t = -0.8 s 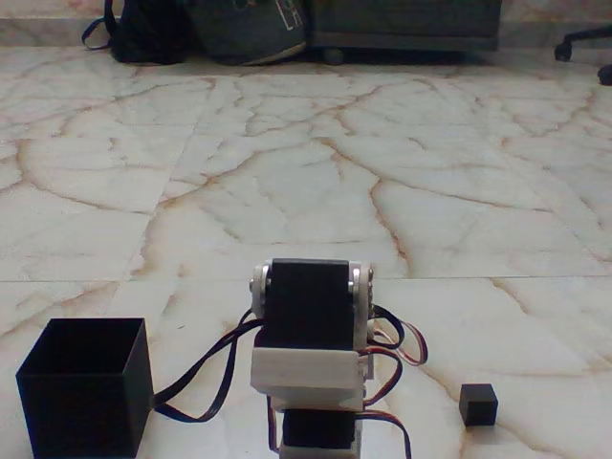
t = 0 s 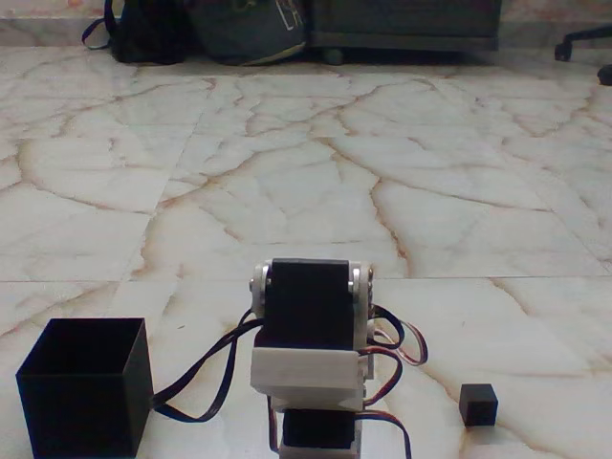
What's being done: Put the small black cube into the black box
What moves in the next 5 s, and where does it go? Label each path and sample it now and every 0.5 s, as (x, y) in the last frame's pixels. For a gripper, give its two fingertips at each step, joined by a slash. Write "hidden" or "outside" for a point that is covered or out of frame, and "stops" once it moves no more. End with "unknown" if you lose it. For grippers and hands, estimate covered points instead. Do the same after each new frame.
small black cube: (478, 404) (478, 404) (478, 404) (461, 375) (444, 345) (427, 315) (268, 300) (109, 285) hidden hidden hidden
gripper: outside (377, 409)/(377, 416) (479, 370)/(482, 377) (490, 402)/(493, 410) (490, 409)/(490, 412) (424, 316)/(425, 319) (263, 262)/(262, 265) (97, 275)/(96, 279) (83, 330)/(80, 337) (189, 302)/(187, 311) (324, 375)/(323, 384)

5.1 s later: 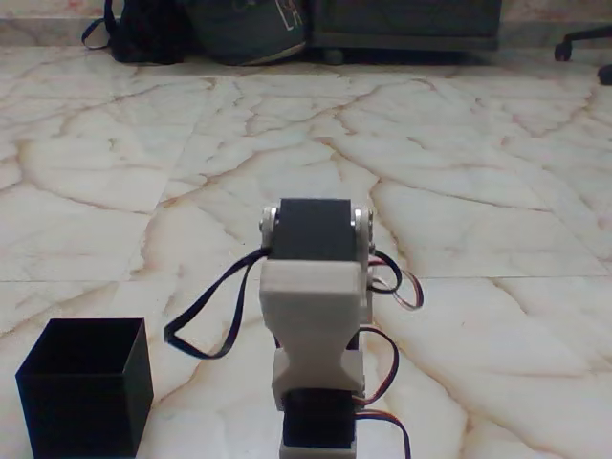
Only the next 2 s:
gripper: (334, 417)/(333, 427) outside outside stops

